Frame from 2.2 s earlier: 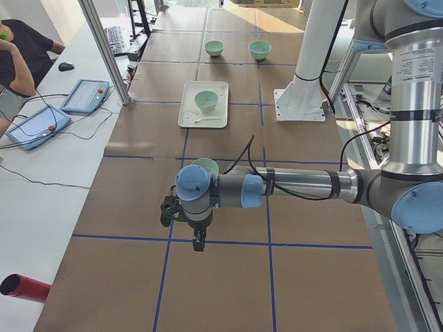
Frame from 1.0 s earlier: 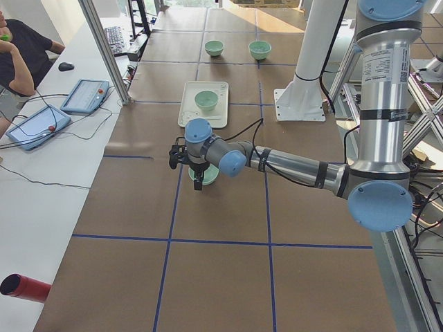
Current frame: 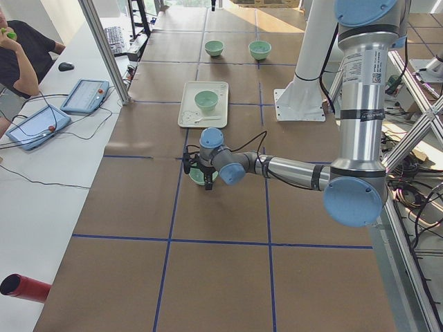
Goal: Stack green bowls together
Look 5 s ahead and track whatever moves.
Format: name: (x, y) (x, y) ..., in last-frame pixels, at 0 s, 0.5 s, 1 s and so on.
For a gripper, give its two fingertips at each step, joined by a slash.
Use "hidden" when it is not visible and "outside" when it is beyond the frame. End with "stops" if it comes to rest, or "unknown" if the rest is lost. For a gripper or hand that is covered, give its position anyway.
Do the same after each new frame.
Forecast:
green bowl: (204, 174) (203, 174) (202, 172) (199, 151) (195, 131) (192, 111) (198, 103) (203, 97) (206, 94) stops
green bowl: (214, 48) (214, 48) (214, 48) (214, 48) (214, 48) (214, 48) (214, 48) (213, 46) (211, 43) (208, 40) (207, 38)
robot's left gripper: (207, 189)/(206, 172) (207, 190)/(206, 178) (207, 186)/(207, 183) (209, 173)/(209, 172) (198, 145)/(198, 144) (198, 119)/(198, 118) (206, 107)/(205, 106) (209, 105)/(209, 104) (213, 100)/(212, 99) (218, 99)/(218, 98) (216, 103)/(215, 102)
robot's right gripper: (213, 13)/(213, 9) (213, 19)/(214, 14) (213, 20)/(214, 16) (212, 23)/(213, 18) (212, 32)/(213, 27) (214, 40)/(215, 35) (215, 46)/(216, 40) (214, 50)/(215, 46) (214, 49)/(214, 48) (210, 41)/(210, 40) (208, 37)/(208, 37)

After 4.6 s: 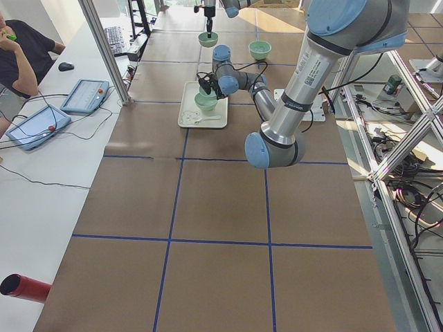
green bowl: (209, 91) (206, 96) (206, 97) (206, 98) (206, 99) (206, 99) (206, 99) hidden hidden hidden (206, 99)
green bowl: (208, 39) (207, 37) (206, 36) (205, 36) (204, 35) hidden hidden hidden (206, 86) (206, 88) (205, 93)
robot's left gripper: (218, 100)/(218, 99) (215, 103)/(214, 102) (213, 103)/(212, 102) (210, 105)/(209, 102) (207, 104)/(199, 92) (201, 108)/(196, 95) (189, 121)/(187, 107) (179, 135)/(180, 120) (174, 147)/(177, 132) (171, 155)/(175, 139) (172, 163)/(176, 146)
robot's right gripper: (209, 39)/(209, 39) (208, 37)/(208, 37) (208, 37)/(208, 36) (208, 36)/(208, 36) (203, 38)/(203, 38) (200, 58)/(200, 58) (204, 73)/(204, 72) (206, 81)/(206, 81) (207, 84)/(207, 84) (205, 86)/(205, 86) (201, 88)/(203, 83)

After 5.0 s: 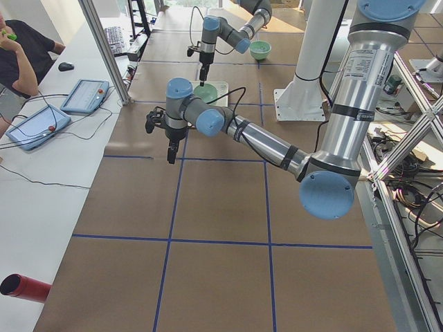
robot's left gripper: (172, 163)/(176, 146) (171, 168)/(176, 151) (177, 190)/(184, 171) (183, 223)/(190, 201) (195, 238)/(201, 214) stops
robot's right gripper: (201, 87)/(204, 82) (204, 73)/(205, 66) (208, 48)/(208, 41) (210, 21)/(207, 15) (215, 9)/(213, 4) (217, 7)/(215, 2) (221, 5)/(221, 0) stops

